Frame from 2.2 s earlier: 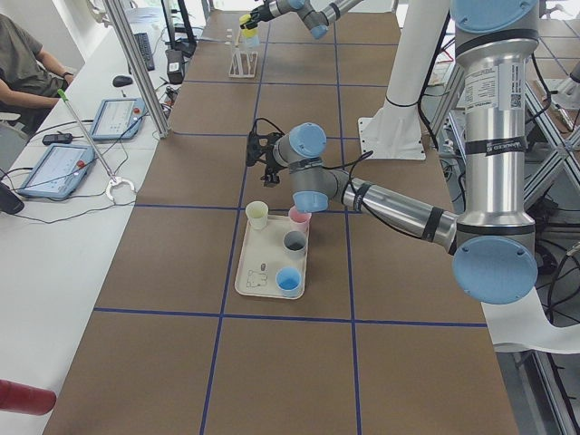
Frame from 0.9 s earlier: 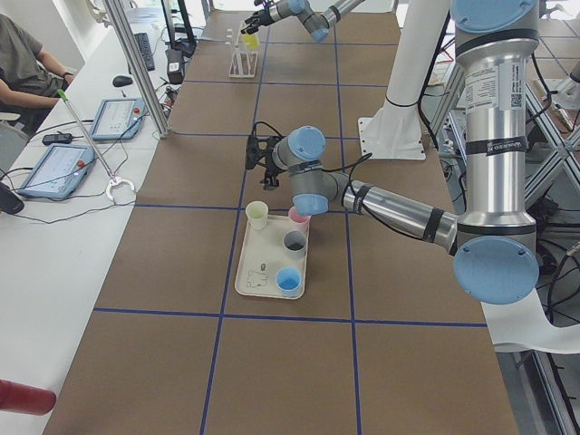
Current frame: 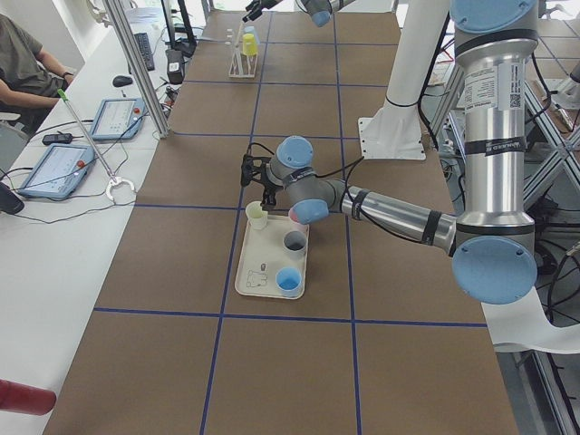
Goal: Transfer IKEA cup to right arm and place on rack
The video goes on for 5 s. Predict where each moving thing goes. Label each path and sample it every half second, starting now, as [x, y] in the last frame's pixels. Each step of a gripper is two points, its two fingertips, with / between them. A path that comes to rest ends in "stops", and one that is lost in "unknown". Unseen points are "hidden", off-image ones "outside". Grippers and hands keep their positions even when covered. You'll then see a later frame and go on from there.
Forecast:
pale cream cup: [257, 215] [257, 215] [258, 215] [259, 215] [259, 215] [253, 208] [232, 186] [213, 164] [221, 122] [232, 93] [244, 74]
robot's left gripper: [263, 205]/[265, 179] [257, 223]/[262, 199] [248, 231]/[253, 210] [254, 230]/[259, 211] [257, 228]/[261, 216] [258, 221]/[258, 221] [238, 204]/[238, 203] [220, 166]/[220, 166] [232, 132]/[231, 132] [240, 93]/[239, 93] [258, 66]/[258, 65]
robot's right gripper: [243, 20]/[246, 10] [247, 15]/[249, 6] [249, 15]/[250, 9] [250, 16]/[251, 11] [250, 17]/[251, 12] [250, 17]/[251, 13] [248, 15]/[249, 15] [246, 22]/[250, 27] [249, 25]/[253, 38] [257, 20]/[261, 40] [261, 21]/[266, 42]

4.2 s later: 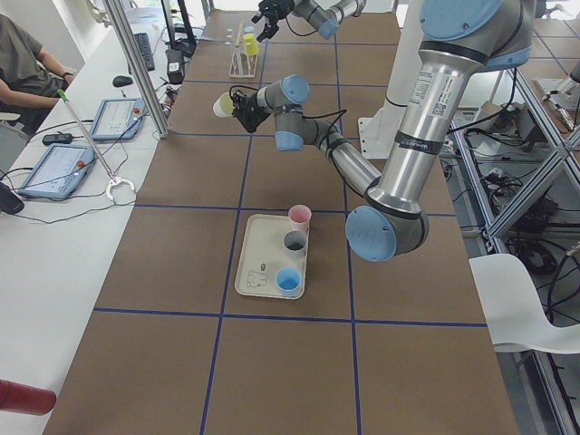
pale cream cup: [224, 105] [237, 85] [249, 66] [261, 48] [266, 46] [270, 45] [273, 43] [275, 42] [277, 41] [274, 39] [270, 36]
robot's left gripper: [234, 118]/[234, 117] [245, 80]/[245, 80] [266, 61]/[266, 61] [271, 55]/[270, 55] [275, 53]/[275, 53] [279, 50]/[278, 50] [281, 51]/[281, 51] [284, 50]/[284, 50] [286, 49]/[285, 49] [286, 48]/[286, 48] [290, 46]/[282, 41]
robot's right gripper: [252, 24]/[256, 40] [260, 19]/[264, 40] [262, 23]/[267, 44] [264, 28]/[269, 49] [265, 30]/[270, 51] [265, 32]/[270, 52] [265, 32]/[270, 52] [265, 31]/[270, 52] [266, 32]/[271, 52] [265, 34]/[270, 52] [264, 37]/[267, 52]

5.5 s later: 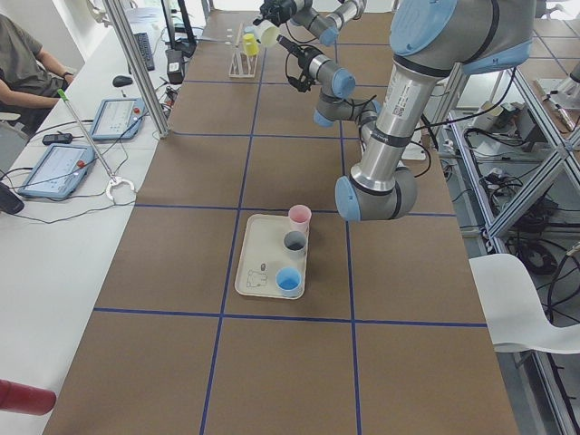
pale cream cup: [266, 34] hidden hidden hidden hidden [244, 27] [244, 29] [245, 31] [246, 38] [247, 46] [248, 50]
robot's left gripper: [293, 48]/[279, 37] [289, 61]/[279, 44] [277, 92]/[267, 71] [264, 135]/[258, 109] [262, 181]/[261, 152] [267, 208]/[269, 179] [270, 213]/[272, 184] [273, 220]/[276, 191] [274, 223]/[277, 193] [276, 225]/[278, 196] [276, 227]/[278, 197]
robot's right gripper: [252, 24]/[255, 39] [232, 4]/[235, 18] outside/[225, 6] [223, 0]/outside [229, 9]/[233, 4] [234, 24]/[237, 17] [235, 30]/[239, 22] [236, 33]/[240, 25] [238, 38]/[242, 30] stops

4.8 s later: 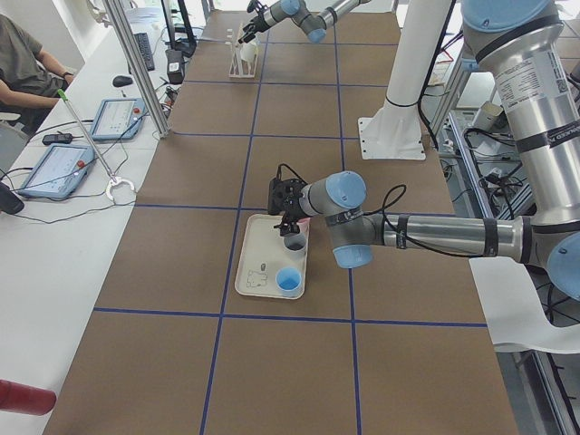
robot's left gripper: [276, 226]/[278, 197] [278, 232]/[281, 203] [294, 264]/[299, 236] [289, 287]/[299, 262] [275, 295]/[286, 274] [275, 297]/[286, 277] [274, 301]/[285, 281] [276, 298]/[282, 286] [277, 296]/[282, 286] [280, 293]/[285, 284] [284, 291]/[286, 287]
robot's right gripper: [239, 42]/[244, 31] [239, 39]/[243, 29] [243, 29]/[246, 21] [249, 27]/[251, 21] [254, 29]/[254, 26] [256, 29]/[256, 28] stops

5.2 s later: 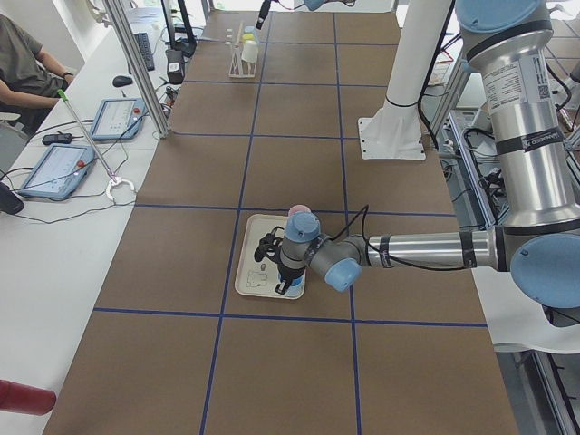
blue cup: [290, 282] [259, 266] [241, 229] [225, 189] [208, 148] [220, 118] [233, 89] [246, 61] [252, 58] [258, 55] [263, 52]
robot's left gripper: [285, 286]/[286, 285] [263, 273]/[264, 271] [213, 251]/[213, 250] [197, 204]/[197, 203] [215, 161]/[215, 160] [235, 117]/[234, 116] [245, 78]/[244, 78] [257, 67]/[256, 67] [262, 62]/[261, 62] [268, 62]/[267, 62] [273, 58]/[273, 58]
robot's right gripper: [258, 30]/[258, 30] [258, 30]/[258, 30] [253, 28]/[254, 29] [239, 24]/[244, 32] [239, 18]/[245, 34] [245, 20]/[251, 41] [249, 23]/[254, 45] [250, 25]/[256, 47] [254, 32]/[259, 53] [255, 36]/[258, 55] [254, 37]/[258, 57]

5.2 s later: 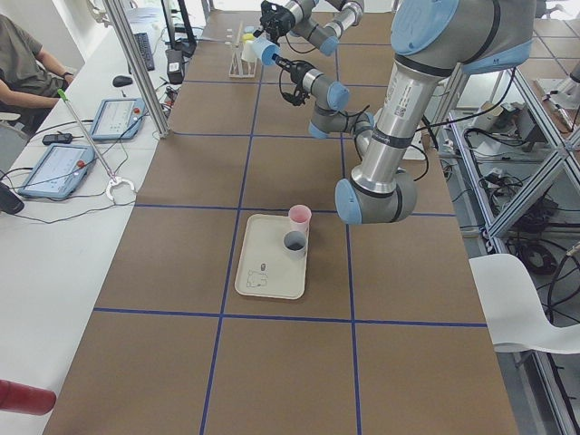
blue cup: [266, 51] [266, 48] [266, 47] [266, 48] [266, 47] [262, 42] [252, 28] [242, 14] [237, 6] hidden hidden
robot's left gripper: [274, 57]/[274, 56] [275, 52]/[274, 52] [275, 52]/[274, 52] [275, 53]/[274, 52] [275, 53]/[274, 52] [282, 55]/[271, 46] [285, 53]/[272, 41] [291, 65]/[280, 50] [289, 95]/[282, 73] [286, 124]/[280, 99] [277, 151]/[273, 124]
robot's right gripper: [254, 38]/[258, 57] [254, 39]/[258, 58] [255, 38]/[259, 57] [255, 38]/[259, 57] [254, 42]/[257, 57] [252, 40]/[255, 55] [241, 26]/[244, 41] [227, 5]/[230, 18] outside/[224, 1] outside outside

